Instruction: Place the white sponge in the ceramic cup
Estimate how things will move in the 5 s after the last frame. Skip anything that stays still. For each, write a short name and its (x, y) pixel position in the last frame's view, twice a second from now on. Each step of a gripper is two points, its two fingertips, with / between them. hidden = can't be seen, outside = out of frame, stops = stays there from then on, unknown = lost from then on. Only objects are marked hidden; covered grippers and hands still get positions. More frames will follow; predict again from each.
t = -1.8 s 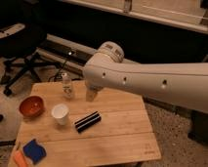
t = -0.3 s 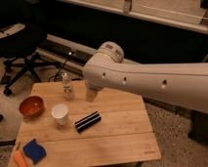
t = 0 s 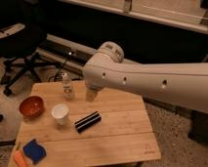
robot's right gripper: (87, 98)/(92, 72) (85, 98)/(89, 72) (68, 104)/(68, 77) (51, 120)/(46, 92) (42, 134)/(32, 106) (39, 142)/(27, 116) (27, 149)/(18, 122) (22, 145)/(19, 117) (21, 143)/(19, 115) (21, 143)/(20, 115) (10, 153)/(16, 123)

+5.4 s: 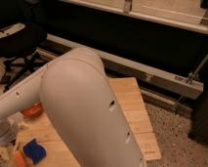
robot's right gripper: (8, 160)/(23, 129) (7, 158)/(26, 129) (7, 159)/(27, 131) (12, 159)/(31, 132) (17, 159)/(35, 133) (18, 162)/(35, 135) (20, 163)/(36, 137) (22, 162)/(37, 136) (24, 161)/(38, 135) (22, 159)/(37, 133) (21, 160)/(34, 134)

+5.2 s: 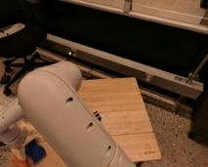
blue and white sponge: (34, 151) (35, 151) (36, 151) (36, 150) (35, 149) (33, 138) (45, 120) (47, 115) (48, 110) (50, 106) (52, 105)
robot's right gripper: (21, 160)/(34, 134) (24, 161)/(36, 135) (26, 160)/(37, 135) (29, 153)/(34, 143) (29, 152)/(33, 143) (27, 135)/(28, 134) (41, 114)/(41, 113) (41, 105)/(42, 103) (46, 101)/(47, 100) (48, 99)/(49, 98) (51, 100)/(52, 99)

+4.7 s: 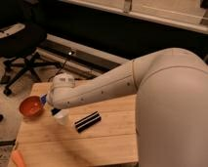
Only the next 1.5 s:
robot's right gripper: (49, 99)/(50, 98) (50, 102)/(53, 97) (47, 109)/(57, 92) (45, 112)/(58, 91)

